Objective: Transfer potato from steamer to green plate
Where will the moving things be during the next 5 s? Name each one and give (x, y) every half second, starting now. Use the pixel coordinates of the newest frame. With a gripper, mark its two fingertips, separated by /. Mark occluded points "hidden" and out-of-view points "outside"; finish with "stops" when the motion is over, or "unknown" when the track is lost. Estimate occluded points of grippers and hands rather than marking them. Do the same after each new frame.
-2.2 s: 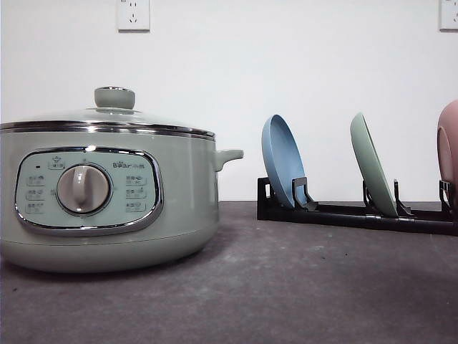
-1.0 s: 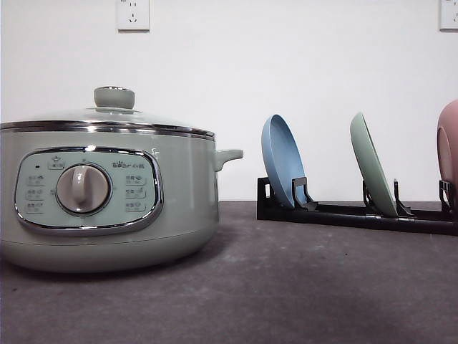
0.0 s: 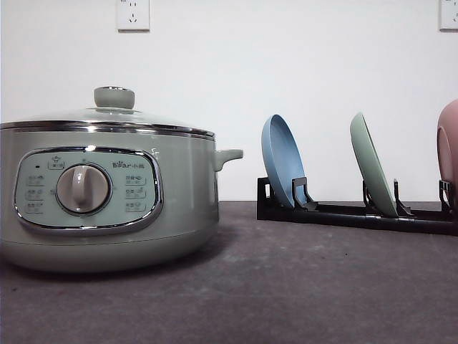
green plate: (374, 165) (374, 165) (374, 165) (374, 165) (374, 165) (374, 165) (374, 165) (372, 163) (374, 120) (380, 69) (384, 40)
right gripper: outside outside outside outside (346, 46)/(390, 66) (342, 92)/(375, 104) (346, 125)/(365, 128) (347, 125)/(358, 125) (348, 83)/(357, 82) outside outside

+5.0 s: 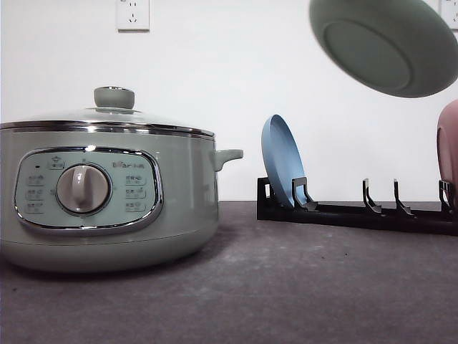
green plate: (384, 40) (369, 105) (366, 208) (359, 263) (357, 274) stops
left gripper: outside outside outside outside outside outside outside outside outside (85, 54)/(135, 34) (92, 79)/(141, 64)
right gripper: outside (336, 86)/(343, 77) (344, 216)/(348, 205) (331, 295)/(337, 278) (298, 266)/(315, 244) (272, 158)/(293, 150) outside outside outside outside outside

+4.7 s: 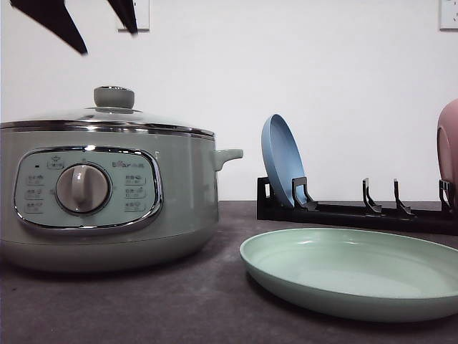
glass steamer lid: (107, 118) (107, 118) (107, 118) (107, 118) (107, 118) (96, 93) (50, 53) (19, 42) (14, 46) stops
left gripper: (85, 54)/(135, 34) (97, 101)/(147, 90) (93, 108)/(145, 102) (96, 107)/(136, 104) (97, 107)/(132, 105) (82, 77)/(117, 73) outside outside outside outside outside
right gripper: outside outside outside outside outside outside outside outside (203, 13)/(206, 16) (180, 44)/(194, 48) (142, 95)/(174, 100)

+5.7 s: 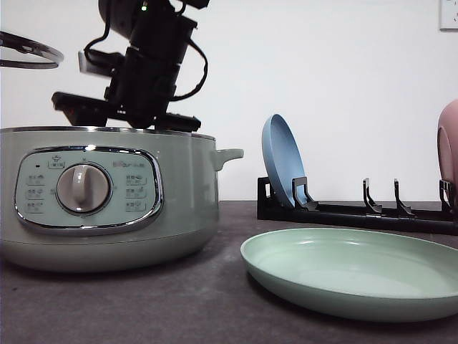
glass steamer lid: (11, 49) (11, 49) (11, 49) (11, 48) (13, 45) (16, 41) (21, 37) (33, 32) (54, 26) (71, 39) (83, 68)
orange-brown potato: hidden hidden hidden (132, 57) hidden (332, 45) (358, 168) (363, 239) (358, 252) stops
right gripper: (89, 166)/(147, 173) (100, 170)/(140, 174) (106, 132)/(143, 134) (111, 54)/(152, 55) outside outside (331, 165)/(381, 161) (333, 235)/(386, 230) (316, 205)/(381, 211) (311, 143)/(383, 160) (323, 98)/(395, 121)

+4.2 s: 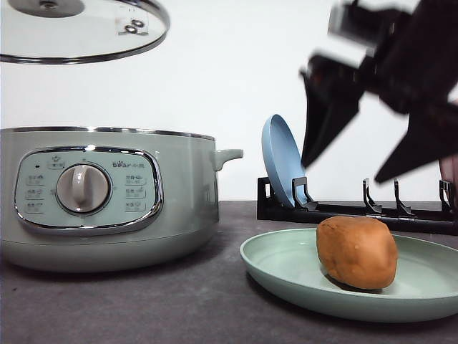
glass steamer lid: (64, 24) (76, 52) (88, 81) (99, 108) (101, 108) (103, 111) (105, 113) (107, 116) stops
left gripper: outside outside outside (88, 88)/(125, 88) (89, 88)/(126, 88) (91, 94)/(128, 95) (94, 100)/(130, 100) (96, 105)/(131, 104) (94, 107)/(133, 106) (88, 58)/(128, 49) outside
right gripper: (304, 167)/(376, 181) (317, 122)/(388, 142) (329, 77)/(400, 102) (341, 35)/(411, 65) (341, 35)/(411, 65) (341, 35)/(411, 65) (341, 35)/(411, 65) (341, 36)/(412, 66) (342, 37)/(413, 67) (337, 35)/(406, 69) (328, 23)/(392, 72)

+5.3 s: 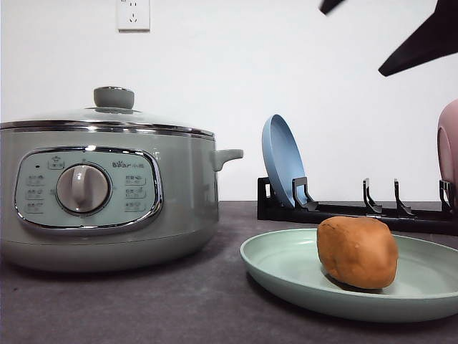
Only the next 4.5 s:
right gripper: (323, 13)/(381, 74) (347, 37)/(366, 56) (353, 43)/(361, 50) (353, 43)/(361, 50) (353, 43)/(361, 50) (353, 43)/(361, 50) (353, 43)/(361, 50) (352, 43)/(360, 50) (353, 43)/(360, 50) (398, 22)/(403, 27)

